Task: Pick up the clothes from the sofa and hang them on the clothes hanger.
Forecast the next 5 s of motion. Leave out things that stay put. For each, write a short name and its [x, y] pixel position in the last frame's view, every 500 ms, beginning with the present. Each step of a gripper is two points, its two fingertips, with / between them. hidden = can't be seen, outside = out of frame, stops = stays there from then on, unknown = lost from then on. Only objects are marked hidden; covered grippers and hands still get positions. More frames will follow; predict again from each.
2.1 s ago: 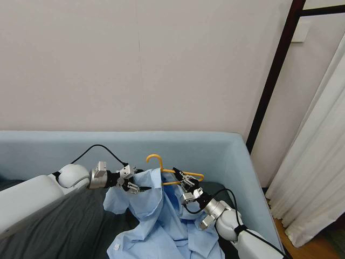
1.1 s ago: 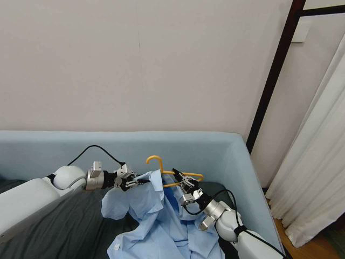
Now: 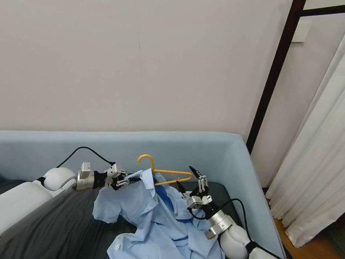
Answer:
orange clothes hanger: [153, 175] [152, 175] [153, 175] [152, 176] [151, 178] [151, 179] [149, 180] [149, 181] [148, 182] [146, 186] [144, 189]
robot's left gripper: [139, 177]/[139, 178] [139, 176]/[139, 177] [138, 177]/[139, 178] [138, 178]/[139, 180] [137, 180]/[138, 182] [137, 181]/[137, 183] [135, 182]/[135, 183] [135, 184]/[135, 185] [134, 184]/[134, 186] [133, 186]/[133, 188] [130, 191]/[130, 192]
robot's right gripper: [191, 168]/[179, 181] [205, 190]/[187, 201] [200, 200]/[185, 213] [192, 207]/[183, 221] [189, 208]/[182, 221] [191, 202]/[183, 215] [192, 200]/[186, 209] [188, 206]/[187, 209] [188, 207]/[188, 207] [194, 191]/[194, 191] [198, 181]/[198, 181]

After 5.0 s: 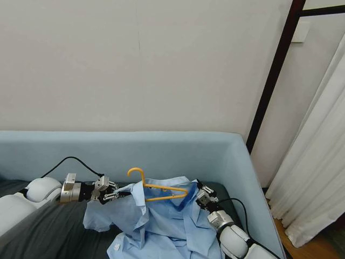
light blue shirt: [157, 223] [157, 222] [159, 219] [164, 217] [168, 215] [172, 209] [175, 202] [178, 195] [180, 190] [182, 185] [183, 181]
orange clothes hanger: [144, 189] [143, 188] [144, 190] [154, 186] [164, 182] [170, 169] [177, 156] [182, 145] [180, 140] [179, 135] [177, 131]
robot's left gripper: [130, 191]/[130, 192] [129, 189]/[129, 191] [130, 191]/[130, 193] [137, 185]/[137, 187] [148, 183]/[148, 184] [162, 173]/[162, 174] [169, 160]/[170, 161] [168, 148]/[169, 149] [162, 136]/[163, 137] [164, 135]/[165, 136] [164, 133]/[164, 134]
robot's right gripper: [198, 181]/[198, 181] [197, 175]/[197, 175] [197, 164]/[197, 164] [196, 159]/[196, 159] [195, 158]/[195, 158] [196, 155]/[196, 155] [189, 160]/[189, 160] [188, 170]/[188, 170] [191, 165]/[191, 166] [190, 167]/[190, 167] [193, 171]/[186, 177]

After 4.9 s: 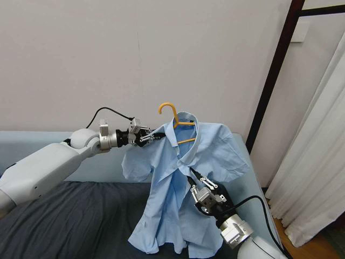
light blue shirt: [183, 181] [183, 183] [183, 187] [183, 190] [184, 191] [185, 192] [186, 193] [190, 194] [194, 191] [194, 189] [183, 191]
orange clothes hanger: [177, 131] [178, 134] [181, 141] [184, 149] [186, 150] [189, 153] [192, 156] [198, 156] [197, 152] [192, 147] [181, 149]
robot's left gripper: [164, 133]/[165, 134] [162, 133]/[162, 134] [168, 147]/[169, 148] [171, 150]/[171, 152] [170, 150]/[170, 152] [169, 153]/[169, 154] [176, 157]/[176, 158] [183, 158]/[183, 159] [183, 154]/[183, 156] [178, 149]/[179, 151] [167, 150]/[167, 152]
robot's right gripper: [192, 170]/[187, 174] [201, 167]/[183, 182] [217, 153]/[192, 165] [215, 152]/[195, 158] [209, 156]/[202, 158] [212, 152]/[212, 152] [218, 145]/[218, 145] [213, 154]/[213, 154] [208, 159]/[208, 159] [207, 154]/[193, 163] [224, 139]/[200, 154]

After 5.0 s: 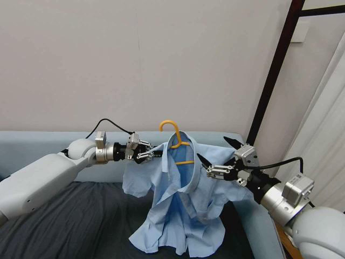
light blue shirt: [183, 191] [191, 197] [197, 203] [201, 209] [204, 212] [203, 212] [204, 212] [204, 206] [201, 204] [199, 202] [197, 200]
orange clothes hanger: [181, 149] [187, 160] [194, 168] [201, 174] [203, 178] [203, 178] [202, 176] [202, 170] [200, 168] [199, 165] [197, 163]
robot's left gripper: [167, 150]/[167, 152] [169, 157]/[169, 159] [182, 165]/[181, 167] [185, 170]/[184, 171] [188, 173]/[188, 175] [187, 171]/[187, 173] [185, 159]/[183, 170] [174, 142]/[173, 164] [149, 130]/[155, 150] [128, 135]/[133, 154] [143, 143]/[146, 158]
robot's right gripper: [224, 139]/[200, 154] [228, 148]/[212, 168] [233, 169]/[222, 191] [232, 181]/[224, 197] [228, 193]/[227, 195] [226, 194]/[225, 194] [225, 192]/[224, 192] [225, 185]/[224, 185] [223, 177]/[223, 178] [219, 180]/[219, 180] [217, 180]/[217, 180]

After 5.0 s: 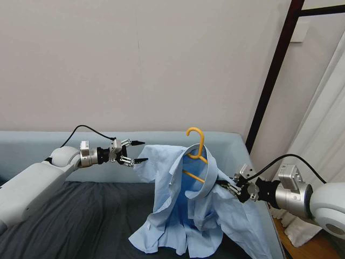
light blue shirt: [197, 200] [196, 199] [196, 198] [196, 197] [198, 195] [199, 195] [199, 195] [199, 195] [198, 194] [199, 193] [205, 191]
orange clothes hanger: [197, 163] [197, 162] [197, 162] [198, 160] [203, 156] [205, 154] [205, 154] [204, 154] [204, 154] [206, 152] [212, 146]
robot's left gripper: [143, 143]/[146, 158] [145, 149]/[146, 153] [141, 149]/[141, 149] [138, 139]/[140, 142] [136, 136]/[145, 149] [167, 148]/[183, 165] [180, 157]/[191, 168] [188, 160]/[190, 162] [191, 163]/[191, 163] [178, 152]/[188, 161] [142, 146]/[161, 157]
robot's right gripper: [217, 180]/[217, 180] [217, 179]/[217, 180] [217, 179]/[217, 179] [217, 177]/[217, 178] [221, 173]/[220, 173] [222, 173]/[222, 173] [222, 173]/[222, 173] [222, 173]/[222, 173] [221, 173]/[221, 173] [222, 171]/[222, 171] [229, 166]/[229, 167]

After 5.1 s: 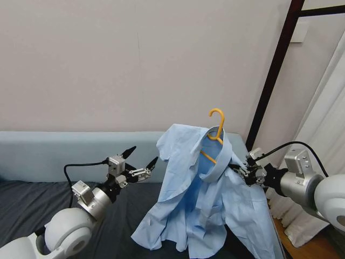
light blue shirt: [206, 190] [212, 186] [225, 181] [238, 177] [274, 165] [293, 155] [283, 157] [287, 151] [294, 141] [301, 128] [308, 114]
orange clothes hanger: [213, 145] [216, 140] [231, 130] [246, 121] [285, 99] [317, 86] [308, 92] [316, 88] [329, 79] [339, 65] [342, 46]
robot's left gripper: [136, 148]/[156, 157] [116, 176]/[137, 178] [95, 207]/[118, 205] [96, 211]/[120, 209] stops
robot's right gripper: [231, 165]/[231, 165] [233, 160]/[232, 160] [238, 157]/[238, 157] [260, 146]/[259, 146] [307, 121]/[306, 121] [342, 105]/[341, 105] [319, 113]/[319, 113] [324, 122]/[324, 122] [340, 113]/[339, 114] outside outside

